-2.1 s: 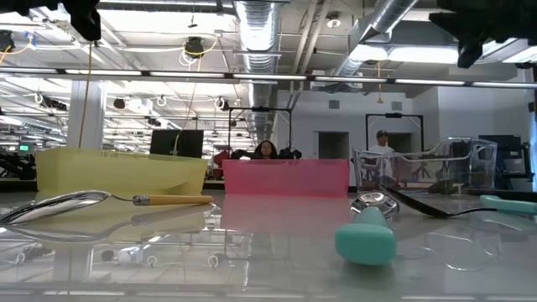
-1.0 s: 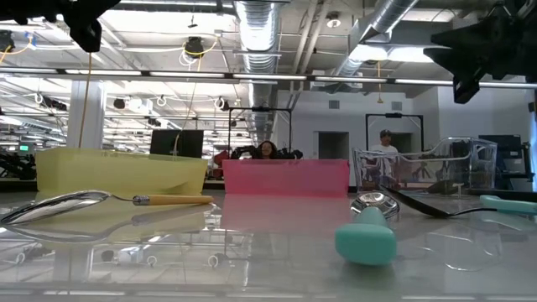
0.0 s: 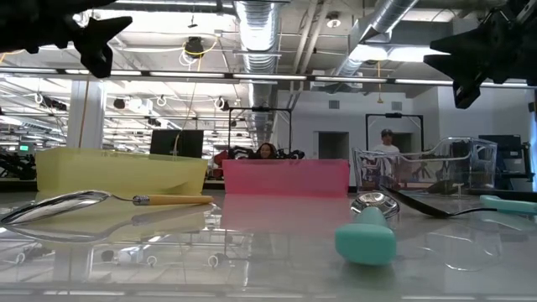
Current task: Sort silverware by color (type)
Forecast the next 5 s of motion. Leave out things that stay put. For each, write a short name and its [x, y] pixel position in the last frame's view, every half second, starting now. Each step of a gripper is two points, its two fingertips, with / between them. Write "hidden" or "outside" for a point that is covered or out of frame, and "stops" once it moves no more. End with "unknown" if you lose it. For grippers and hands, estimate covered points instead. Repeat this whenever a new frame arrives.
robot's left gripper: [131, 19]/outside [133, 31]/[123, 14] [133, 30]/[122, 13] [132, 30]/[121, 12] [130, 30]/[118, 13] [132, 34]/[121, 16] [132, 36]/[121, 19] [132, 40]/[121, 23] stops
robot's right gripper: [427, 50]/[421, 62] [427, 53]/[421, 65] [427, 47]/[421, 60] [421, 16]/[416, 30] [397, 15]/[393, 38] [381, 19]/[377, 49] [396, 78]/[390, 100] [429, 158]/[422, 159] [493, 194]/[470, 186] [490, 215]/[470, 205] [495, 227]/[480, 221]

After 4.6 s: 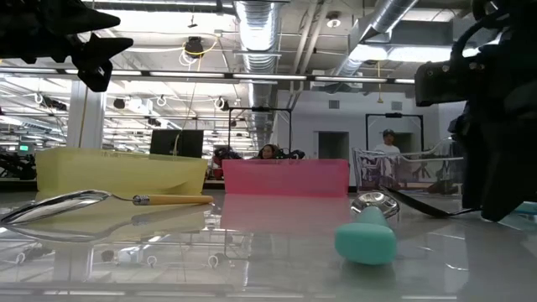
spoon with light blue handle: [460, 207] [460, 207] [460, 206] [458, 206] [437, 139] [394, 107] [381, 104] [398, 114] [423, 131] [428, 148] [424, 168]
robot's right gripper: [489, 218]/[470, 208] [494, 227]/[481, 222] [486, 226]/[484, 225] [466, 214]/[465, 213] [416, 142]/[417, 142] [367, 105]/[368, 106] [362, 107]/[363, 107] [380, 102]/[382, 102] [418, 139]/[419, 138] [420, 152]/[422, 152] [420, 175]/[421, 174]

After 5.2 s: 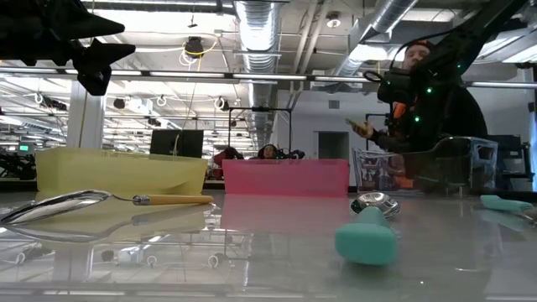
spoon with light blue handle: [422, 176] [422, 182] [427, 187] stops
robot's left gripper: [134, 48]/[125, 31] [134, 48]/[125, 31] [134, 48]/[125, 31] [134, 48]/[125, 31] [134, 44]/[125, 26] [131, 37]/[121, 18] [131, 31]/[120, 12] [130, 31]/[119, 12] [131, 34]/[120, 15] stops
robot's right gripper: [415, 181]/[417, 180] [418, 179]/[422, 178] [414, 179]/[423, 177] [394, 131]/[402, 132] [393, 11]/[391, 23] outside outside outside outside/[355, 1] outside outside

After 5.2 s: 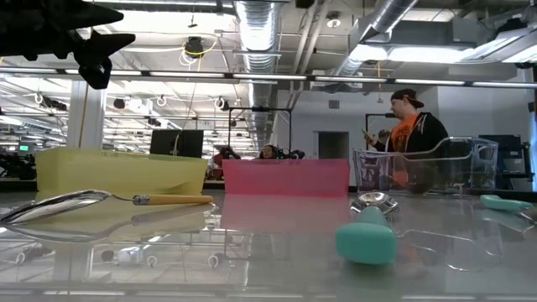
robot's right gripper: outside outside outside outside outside outside outside outside [404, 16]/[398, 42] [452, 98]/[461, 109] [487, 134]/[510, 140]

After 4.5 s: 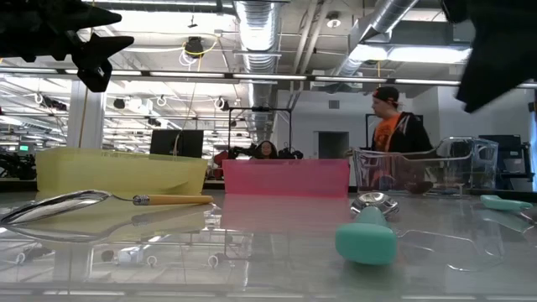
serving utensil with teal handle: [519, 206] [519, 206] [519, 206] [519, 206] [520, 206] [512, 206] [510, 206] [482, 191] [448, 173] [366, 144] [307, 131]
robot's right gripper: [452, 98]/[461, 109] [487, 134]/[510, 140] [491, 172]/[515, 170] [492, 199]/[524, 192] [491, 213]/[528, 208] [499, 220]/[518, 217] [498, 218]/[511, 217] [452, 201]/[462, 199] [396, 174]/[405, 172] [327, 148]/[333, 146] [279, 134]/[284, 134]

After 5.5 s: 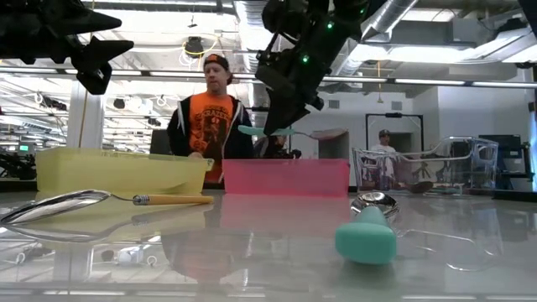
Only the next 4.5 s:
serving utensil with teal handle: [293, 133] [279, 129] [276, 127] [275, 128] [278, 135] [281, 142] [280, 149] [280, 157] [283, 165] [285, 182]
robot's right gripper: [266, 134]/[270, 135] [256, 128]/[259, 130] [258, 119]/[260, 121] [258, 120]/[260, 121] [270, 132]/[272, 134] [272, 136]/[274, 139] [275, 137]/[276, 139] [266, 146]/[268, 149] [271, 159]/[273, 162] [271, 159]/[277, 165]

